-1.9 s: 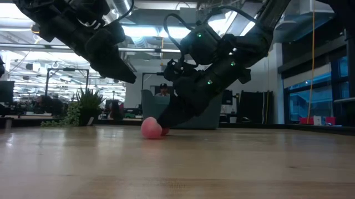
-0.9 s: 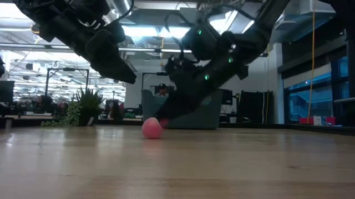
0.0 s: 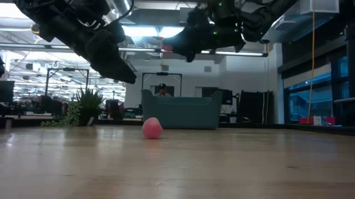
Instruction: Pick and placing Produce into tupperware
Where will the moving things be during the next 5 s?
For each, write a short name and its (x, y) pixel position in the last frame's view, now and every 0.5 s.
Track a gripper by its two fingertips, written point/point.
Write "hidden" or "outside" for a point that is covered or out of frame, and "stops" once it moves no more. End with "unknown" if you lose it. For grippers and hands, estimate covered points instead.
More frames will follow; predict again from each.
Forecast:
small red fruit: (168, 46) (170, 45) (172, 43) (166, 83) hidden hidden hidden hidden hidden hidden hidden
robot's right gripper: (162, 43)/(162, 47) (170, 35)/(168, 40) (166, 39)/(167, 43) (161, 80)/(164, 83) (154, 108)/(158, 111) (154, 106)/(159, 110) (159, 96)/(165, 101) (178, 55)/(181, 60) (206, 19)/(206, 27) (251, 22)/(248, 31) (235, 49)/(230, 60)

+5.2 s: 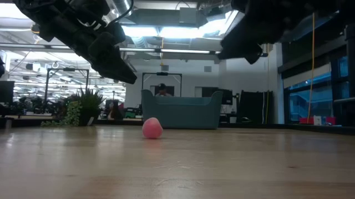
pink peach: (152, 128) (152, 128) (152, 128) (152, 128) (152, 128) (152, 128) (154, 92) (159, 69) (169, 67) (173, 66) (167, 65)
robot's left gripper: (134, 82)/(135, 79) (134, 82)/(135, 79) (134, 82)/(135, 79) (134, 82)/(135, 79) (134, 83)/(135, 79) (134, 83)/(135, 79) (134, 83)/(135, 79) (133, 83)/(135, 80) (133, 83)/(135, 80) (147, 61)/(147, 59) (147, 60)/(147, 58)
robot's right gripper: (224, 47)/(220, 59) (183, 54)/(184, 68) (140, 70)/(144, 82) (136, 99)/(140, 104) (140, 134)/(145, 131) (141, 138)/(145, 135) (139, 119)/(142, 119) (149, 61)/(153, 64) (160, 65)/(163, 67) (168, 66)/(172, 70) (158, 54)/(161, 57)

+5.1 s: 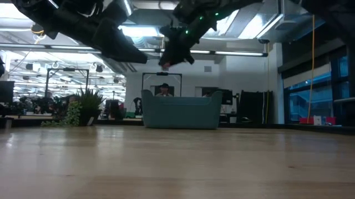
pink peach: (166, 65) (172, 92) hidden hidden hidden hidden hidden hidden hidden hidden hidden
robot's left gripper: (147, 61)/(147, 59) (145, 65)/(145, 62) (145, 65)/(145, 62) (144, 66)/(144, 63) (144, 66)/(144, 64) (144, 66)/(144, 64) (143, 69)/(142, 66) (143, 69)/(143, 66) (142, 69)/(142, 66) (142, 64)/(141, 59) (112, 33)/(108, 25)
robot's right gripper: (159, 62)/(162, 66) (173, 107)/(178, 109) (184, 114)/(189, 116) (184, 121)/(189, 122) (184, 123)/(191, 125) (180, 116)/(188, 119) (175, 98)/(182, 102) (180, 75)/(186, 79) (193, 27)/(195, 34) outside/(204, 9) outside

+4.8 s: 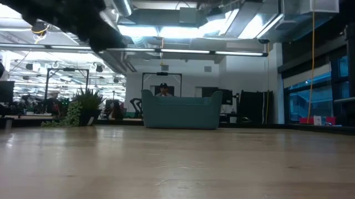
robot's left gripper: (127, 48)/(125, 40) (95, 15)/(89, 5) (91, 16)/(85, 5) (97, 48)/(92, 38) (98, 56)/(94, 46) stops
robot's right gripper: outside outside (276, 9)/(267, 23) (275, 34)/(267, 43) (271, 46)/(265, 51) (271, 49)/(265, 56) stops

